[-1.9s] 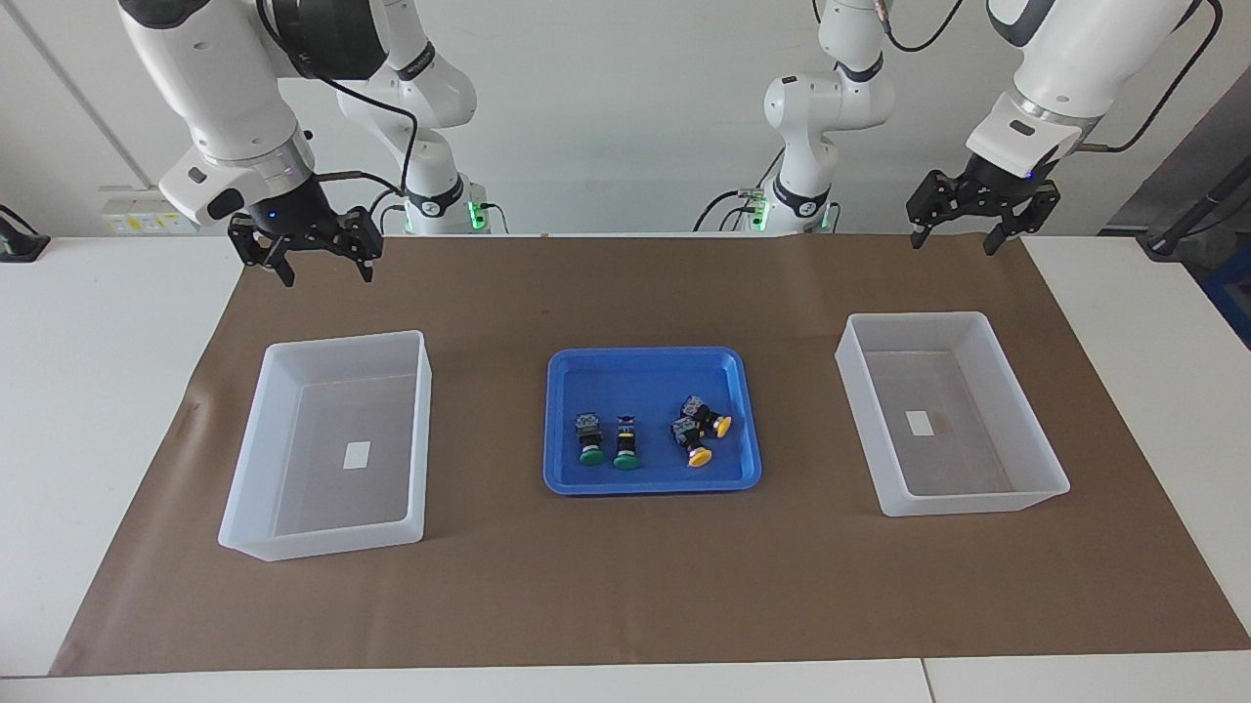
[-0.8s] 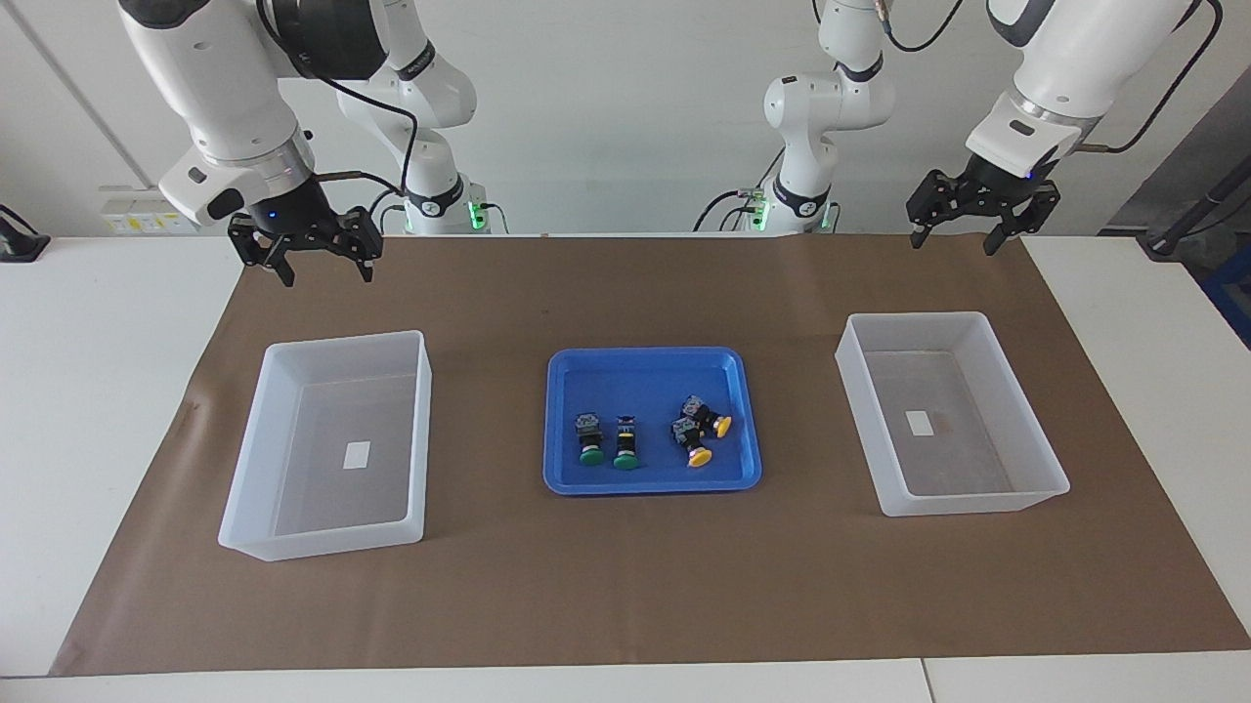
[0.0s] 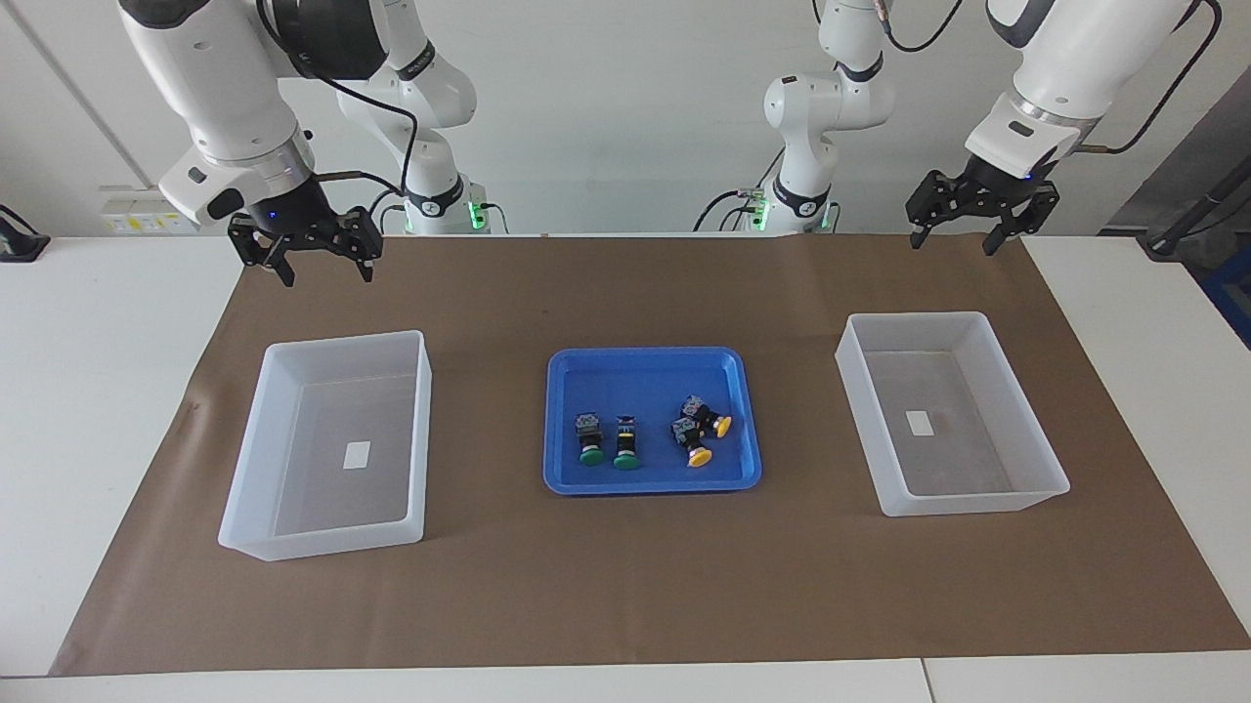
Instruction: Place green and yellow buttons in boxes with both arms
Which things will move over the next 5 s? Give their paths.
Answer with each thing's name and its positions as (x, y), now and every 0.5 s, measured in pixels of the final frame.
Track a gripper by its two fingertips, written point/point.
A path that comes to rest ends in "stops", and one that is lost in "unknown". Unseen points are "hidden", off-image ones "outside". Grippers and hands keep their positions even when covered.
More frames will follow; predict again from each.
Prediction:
yellow push button: (692, 441) (692, 441) (692, 441) (692, 441) (692, 441) (692, 441) (693, 440) (697, 435) (752, 404) (879, 374) (954, 392)
robot's left gripper: (919, 244)/(987, 249) (901, 274)/(968, 278) (806, 349)/(866, 347) (711, 422)/(765, 419) (683, 440)/(735, 436) (678, 450)/(730, 447) (675, 450)/(718, 449) (687, 450)/(705, 449) (731, 420)/(750, 417) (866, 385)/(885, 379) (947, 403)/(965, 399)
robot's right gripper: (292, 281)/(365, 277) (292, 281)/(365, 277) (292, 281)/(365, 277) (292, 281)/(365, 277) (292, 281)/(365, 277) (282, 281)/(355, 278) (346, 324)/(417, 321) (432, 391)/(497, 388) (474, 421)/(536, 417) (542, 429)/(600, 424) (555, 440)/(609, 436)

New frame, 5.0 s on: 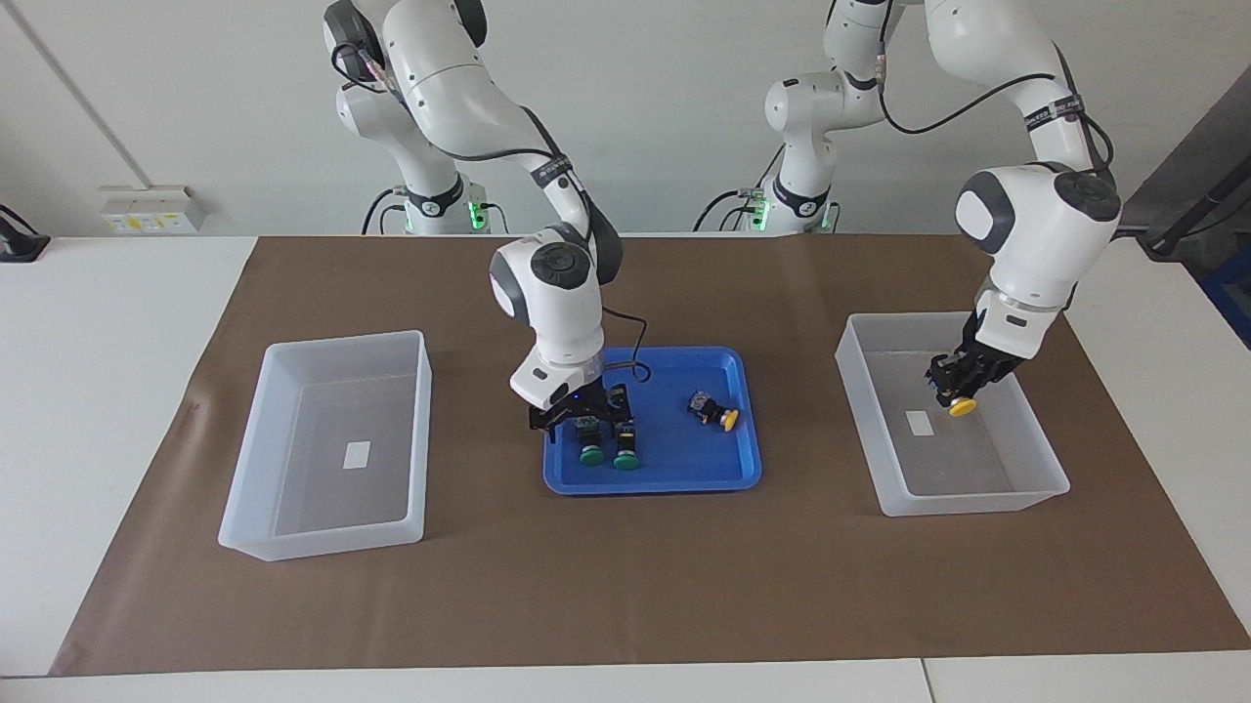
green push button: (588, 439) (582, 439) (499, 431) (408, 434) (336, 455) (316, 491) (319, 508) stops
yellow push button: (954, 392) (919, 414) stops
yellow push button: (713, 412) (713, 412) (713, 412) (713, 412) (713, 412) (713, 412) (715, 412) (731, 409) (844, 382) (905, 403) (928, 426)
robot's left gripper: (947, 403)/(965, 399) (928, 406)/(954, 402) (929, 397)/(981, 389) (853, 396)/(896, 373) (743, 403)/(771, 369) (695, 440)/(716, 401) (699, 437)/(714, 409) (716, 429)/(728, 411) (843, 389)/(856, 371) (934, 412)/(950, 398) (910, 436)/(928, 425)
robot's right gripper: (555, 440)/(609, 436) (575, 440)/(606, 436) (542, 425)/(567, 424) (393, 431)/(421, 432) (323, 451)/(352, 449) (305, 488)/(333, 485) (308, 504)/(336, 501) (277, 489)/(345, 482) (343, 440)/(411, 434) (472, 417)/(535, 413) (570, 424)/(628, 420)

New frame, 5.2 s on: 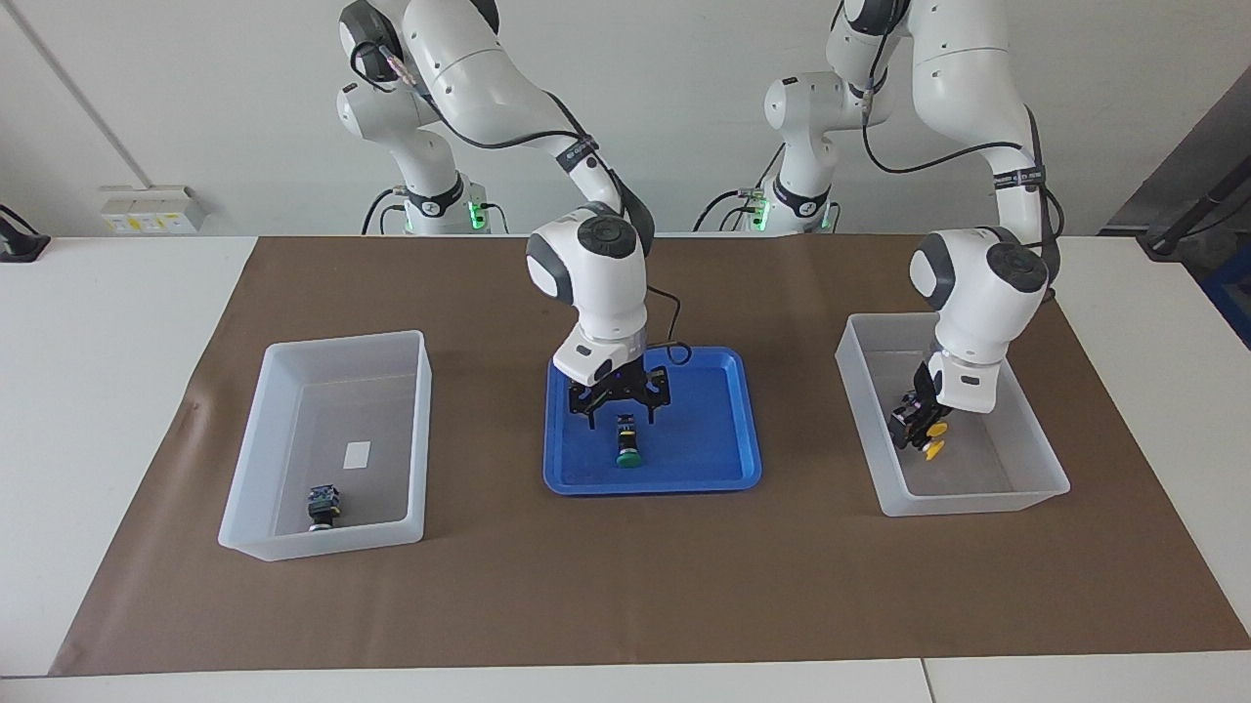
green push button: (625, 441) (624, 442) (610, 443) (513, 444) (407, 453) (356, 469) (353, 497) stops
robot's left gripper: (902, 446)/(920, 436) (903, 446)/(942, 425) (932, 384)/(986, 374) (929, 318)/(994, 328) (919, 282)/(985, 290) (934, 253)/(1004, 258) (920, 251)/(989, 256) stops
robot's right gripper: (593, 426)/(647, 422) (609, 434)/(639, 431) (607, 438)/(626, 436) (504, 428)/(525, 429) (394, 437)/(417, 437) (332, 455)/(355, 453) (342, 486)/(364, 483) (335, 499)/(356, 496) (331, 498)/(359, 495) (311, 486)/(357, 482) (303, 407)/(373, 408)

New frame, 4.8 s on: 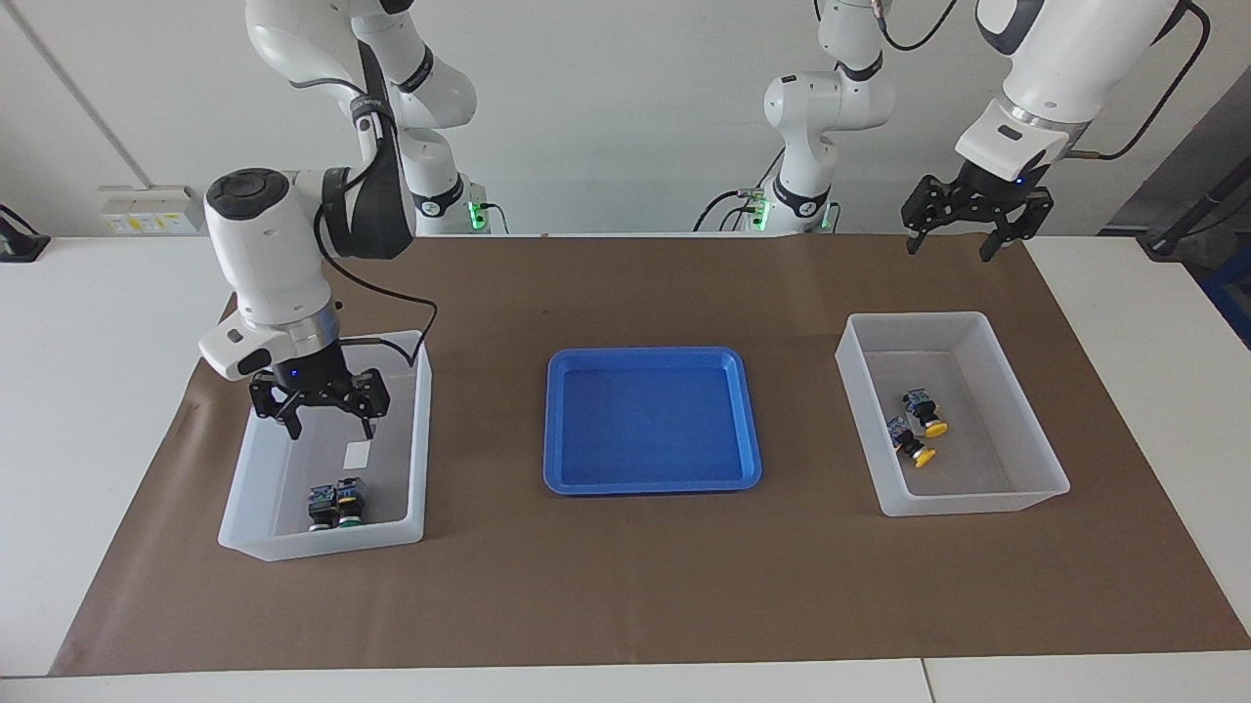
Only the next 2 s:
robot's right gripper: (300, 433)/(367, 432) (293, 348)/(363, 350) (287, 308)/(358, 311) (294, 302)/(363, 308) (296, 302)/(365, 308)

